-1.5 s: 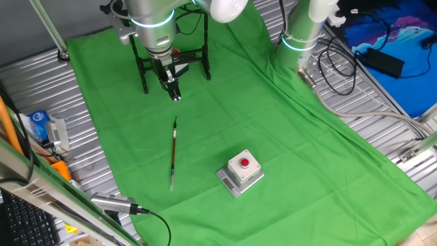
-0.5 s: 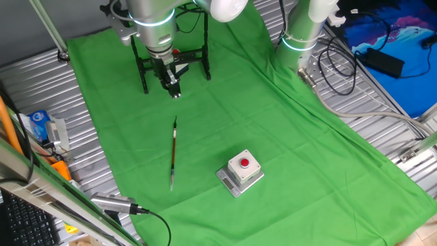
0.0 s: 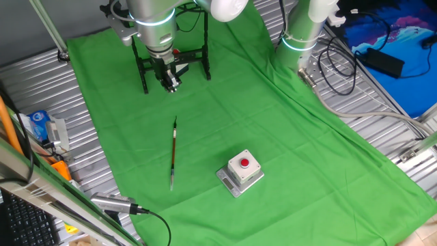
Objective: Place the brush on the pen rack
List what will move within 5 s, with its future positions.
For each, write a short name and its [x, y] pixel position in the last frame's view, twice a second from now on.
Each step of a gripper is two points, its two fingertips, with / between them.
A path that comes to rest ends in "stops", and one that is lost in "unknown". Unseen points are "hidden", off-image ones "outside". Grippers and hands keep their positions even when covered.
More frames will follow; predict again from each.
gripper: [172, 94]/[167, 88] [169, 91]/[169, 91] [170, 91]/[170, 91] [170, 91]/[170, 91] [170, 91]/[170, 91] [170, 91]/[170, 91] [170, 91]/[170, 91] [171, 91]/[171, 91] [169, 112]/[169, 112] [175, 135]/[172, 134] [182, 143]/[171, 141]

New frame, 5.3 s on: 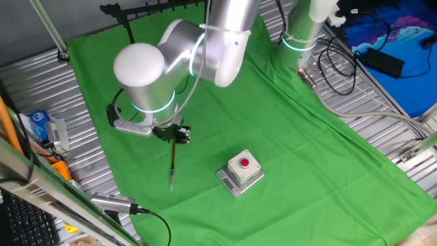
gripper: [182, 143]/[171, 141] [179, 143]/[173, 141] [179, 142]/[173, 142] [177, 150]/[171, 150] [176, 151]/[170, 151] [177, 151]/[171, 150] [176, 154]/[170, 153] [176, 156]/[170, 156] [176, 158]/[170, 157] stops

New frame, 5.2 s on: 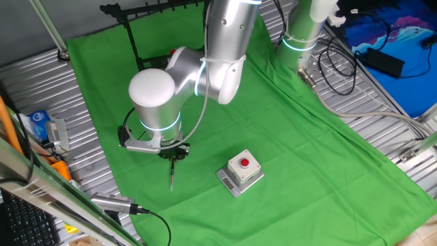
brown calligraphy brush: [173, 153] [174, 153] [175, 152] [176, 148] [173, 137] [169, 121] [168, 118] [168, 114] [166, 110] stops
gripper: [177, 160]/[172, 160] [175, 160]/[174, 160] [176, 159]/[174, 159] [177, 154]/[175, 154] [174, 143]/[172, 143] [169, 128]/[168, 128] [168, 117]/[166, 117] stops

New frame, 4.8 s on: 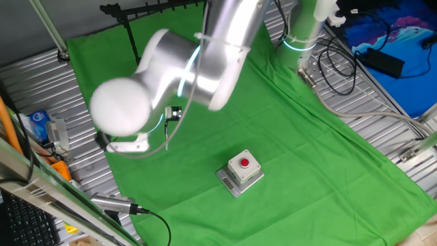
brown calligraphy brush: [167, 111] [168, 102] [169, 92] [171, 83] [173, 69] [161, 72] [158, 75] stops
gripper: [167, 115]/[165, 115] [168, 114]/[166, 114] [169, 110]/[167, 110] [172, 85]/[170, 85] [173, 74]/[172, 74] [164, 78]/[162, 78] [159, 80]/[158, 81] [158, 81]/[156, 81] [158, 78]/[157, 79] stops

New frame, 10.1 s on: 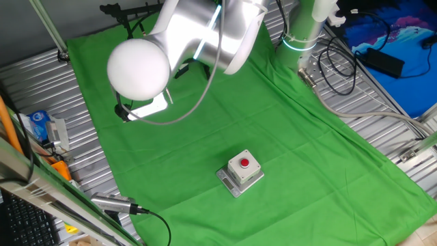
gripper: [160, 70]/[158, 71] [159, 71]/[157, 71] [159, 71]/[157, 71] [156, 73]/[154, 73] [155, 79]/[154, 79] [157, 77]/[156, 78] [157, 78]/[155, 78] [158, 77]/[156, 77] [158, 76]/[156, 77] [160, 72]/[159, 73] [159, 72]/[157, 72]

